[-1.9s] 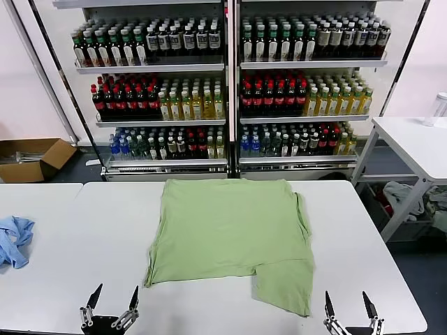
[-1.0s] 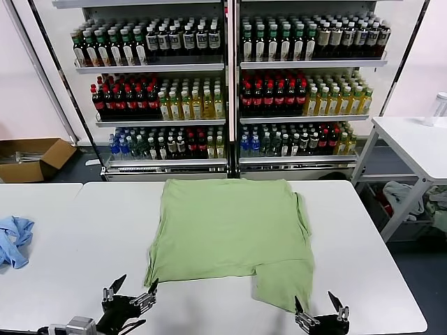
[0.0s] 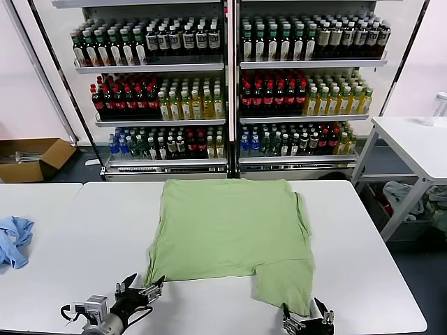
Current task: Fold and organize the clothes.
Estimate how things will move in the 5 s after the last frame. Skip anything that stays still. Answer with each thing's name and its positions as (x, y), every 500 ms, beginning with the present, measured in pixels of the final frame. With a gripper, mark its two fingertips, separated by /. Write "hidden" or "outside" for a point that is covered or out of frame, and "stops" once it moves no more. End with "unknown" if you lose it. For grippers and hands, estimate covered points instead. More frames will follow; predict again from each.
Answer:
light green shirt: (233, 234) (233, 234) (233, 234) (233, 225) (233, 215) (232, 209) stops
robot's left gripper: (137, 276)/(163, 277) (147, 277)/(159, 278) (152, 276)/(154, 276) (149, 251)/(150, 251) (154, 232)/(156, 232) (160, 215)/(161, 215) (162, 207)/(163, 207) (158, 209)/(162, 210) (143, 212)/(162, 216) (147, 226)/(172, 231) (147, 230)/(172, 232)
robot's right gripper: (314, 302)/(284, 306) (305, 302)/(291, 304) (299, 297)/(297, 297) (306, 266)/(304, 266) (314, 224)/(311, 225) (301, 196)/(300, 197) (289, 192)/(287, 193) (291, 197)/(283, 200) (309, 203)/(287, 210) (320, 214)/(294, 222) (315, 224)/(292, 230)

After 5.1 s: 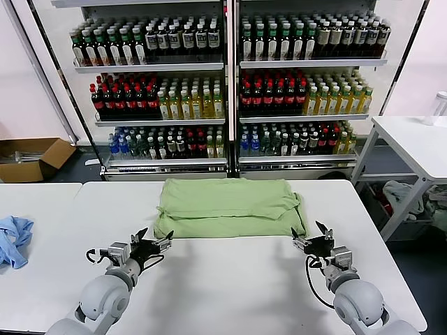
light green shirt: (230, 208) (230, 208) (230, 208) (230, 208) (229, 210) (227, 213) (224, 217) (222, 222) (220, 224) (219, 224) (219, 228)
robot's left gripper: (147, 230)/(172, 232) (150, 230)/(169, 231) (152, 233)/(166, 234) (154, 235)/(166, 236) (160, 236)/(162, 236) (150, 240)/(152, 240) (148, 261)/(149, 261) (151, 263)/(152, 264) (152, 261)/(153, 261) (153, 259)/(154, 260) (152, 256)/(153, 256)
robot's right gripper: (313, 225)/(291, 230) (301, 227)/(291, 229) (303, 228)/(294, 229) (299, 231)/(295, 231) (299, 231)/(297, 231) (305, 244)/(303, 245) (307, 260)/(305, 261) (305, 240)/(289, 246) (301, 227)/(278, 234) (288, 230)/(278, 234) (287, 237)/(286, 238)

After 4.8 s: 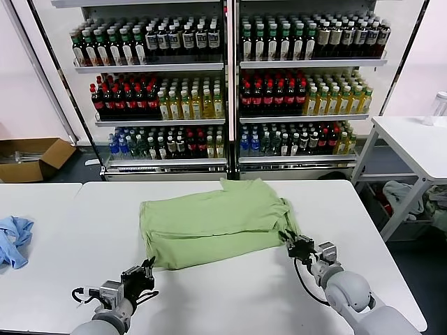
light green shirt: (219, 224) (218, 235) (218, 246) (214, 260) (210, 273) stops
robot's left gripper: (152, 258)/(154, 258) (148, 256)/(150, 256) (136, 264)/(138, 264) (120, 292)/(122, 292) (105, 311)/(112, 311) (89, 303)/(120, 302) (94, 254)/(132, 255) (121, 221)/(151, 225) (123, 218)/(149, 223) (127, 224)/(152, 227) (126, 231)/(149, 233)
robot's right gripper: (286, 234)/(283, 235) (290, 241)/(289, 241) (286, 266)/(284, 267) (286, 294)/(284, 295) (293, 306)/(284, 310) (315, 294)/(286, 302) (316, 243)/(286, 251) (289, 203)/(265, 210) (271, 195)/(250, 203) (269, 198)/(249, 206) (267, 203)/(247, 212)

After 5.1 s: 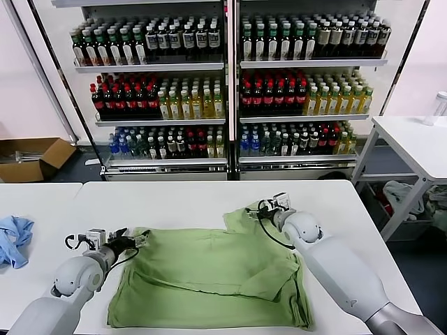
light green shirt: (210, 275) (210, 275) (211, 276) (213, 276) (214, 276) (215, 279) (213, 286) stops
robot's left gripper: (127, 232)/(149, 234) (136, 236)/(145, 236) (139, 232)/(140, 233) (136, 219)/(137, 219) (135, 227)/(137, 228) (131, 246)/(132, 247) (127, 265)/(132, 267) (110, 268)/(133, 275) (109, 276)/(141, 285) (111, 265)/(142, 268) (112, 269)/(141, 266)
robot's right gripper: (267, 205)/(248, 213) (262, 214)/(253, 217) (258, 215)/(257, 216) (264, 201)/(262, 202) (272, 212)/(271, 213) (271, 247)/(269, 248) (277, 266)/(272, 268) (317, 264)/(293, 267) (344, 260)/(310, 263) (350, 253)/(319, 258) (355, 250)/(325, 255)

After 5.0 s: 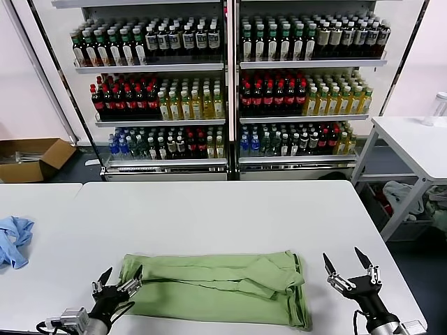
light green shirt: (213, 288) (213, 288) (210, 288) (179, 283) (105, 272) (143, 269) (147, 274) (153, 276) stops
robot's left gripper: (112, 269)/(141, 266) (119, 275)/(144, 271) (131, 275)/(140, 274) (103, 262)/(105, 262) (25, 243)/(27, 242) (115, 232)/(117, 232) (176, 249)/(179, 250) (184, 250)/(203, 257) (137, 241)/(167, 247) (101, 254)/(130, 254) (97, 268)/(125, 266)
robot's right gripper: (355, 250)/(325, 255) (355, 248)/(325, 253) (354, 245)/(324, 250) (352, 241)/(322, 246) stops

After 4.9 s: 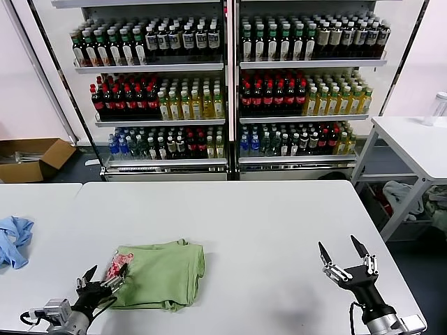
light green shirt: (153, 276) (154, 276) (153, 275) (109, 256) (32, 204) (122, 244) (141, 246) (149, 244) (125, 241) (100, 238) (112, 238)
robot's left gripper: (97, 266)/(126, 264) (105, 271)/(128, 268) (116, 269)/(122, 268) (95, 250)/(97, 250) (35, 189)/(38, 189) (96, 224)/(99, 225) (168, 243)/(170, 244) (144, 223)/(146, 224) (26, 193)/(28, 194) (77, 214)/(79, 215) (145, 224)/(148, 226)
robot's right gripper: (351, 239)/(320, 245) (352, 240)/(321, 245) (352, 239)/(321, 244) (349, 235)/(318, 241) (348, 234)/(317, 239) (347, 233)/(316, 239) (345, 234)/(315, 240) (343, 232)/(312, 238) stops

